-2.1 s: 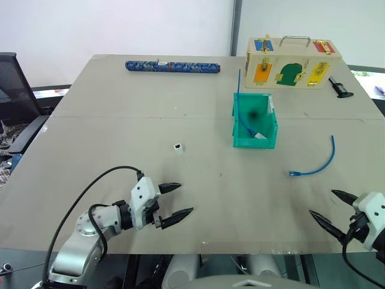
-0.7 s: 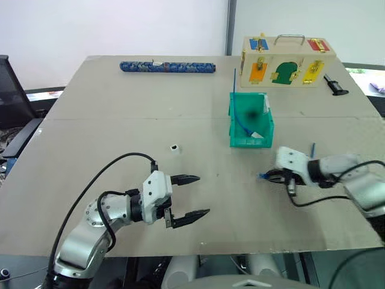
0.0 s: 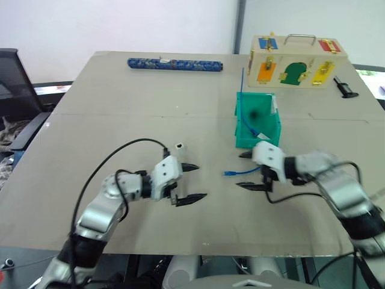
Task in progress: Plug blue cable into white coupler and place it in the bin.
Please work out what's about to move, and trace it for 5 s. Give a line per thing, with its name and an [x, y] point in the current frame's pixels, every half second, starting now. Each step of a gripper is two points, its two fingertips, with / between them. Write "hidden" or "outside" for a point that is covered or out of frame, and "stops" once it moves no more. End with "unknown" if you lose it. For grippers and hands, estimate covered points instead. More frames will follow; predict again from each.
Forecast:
blue cable: [259, 167] [254, 167] [265, 156] [278, 144] [291, 131] [293, 132] [292, 134] [280, 131] [280, 133] [286, 136] [290, 133]
left gripper: [200, 167]/[208, 194] [216, 163]/[222, 187] [227, 154]/[231, 173] [237, 147]/[238, 160] [246, 140]/[244, 148] [247, 142]/[246, 149] [249, 145]/[248, 152] [241, 142]/[242, 149] [240, 144]/[242, 151] [243, 146]/[245, 153] [230, 145]/[234, 154]
right gripper: [238, 156]/[235, 184] [287, 176]/[272, 204] [276, 169]/[264, 189] [260, 156]/[253, 167] [244, 143]/[242, 146] [245, 145]/[243, 147] [248, 148]/[246, 150] stops

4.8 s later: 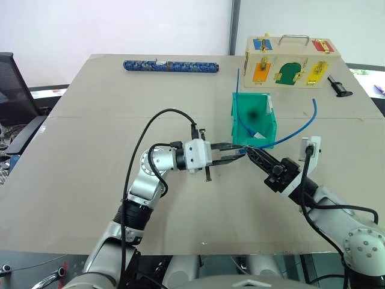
blue cable: [289, 134] [290, 131] [291, 128] [281, 126] [262, 121] [243, 117] [233, 119] [224, 124] [214, 127] [209, 123] [221, 81]
white coupler: hidden hidden [176, 148] [188, 152] [207, 158] [227, 165] [231, 167] [231, 167] [230, 167] [231, 162] [248, 126]
left gripper: [243, 146]/[245, 154] [210, 142]/[216, 153] [177, 138]/[186, 152] [185, 142]/[194, 155] [206, 152]/[212, 163] [226, 162]/[230, 171] [230, 164]/[234, 173] [230, 164]/[234, 173] [229, 164]/[233, 173] [231, 160]/[235, 168] [248, 126]/[253, 131]
right gripper: [247, 146]/[245, 149] [248, 145]/[246, 148] [249, 143]/[247, 147] [246, 146]/[245, 150] [241, 151]/[240, 156] [236, 156]/[236, 161] [232, 158]/[233, 163] [230, 157]/[230, 164] [226, 154]/[226, 165] [248, 140]/[238, 162] [290, 147]/[265, 170]

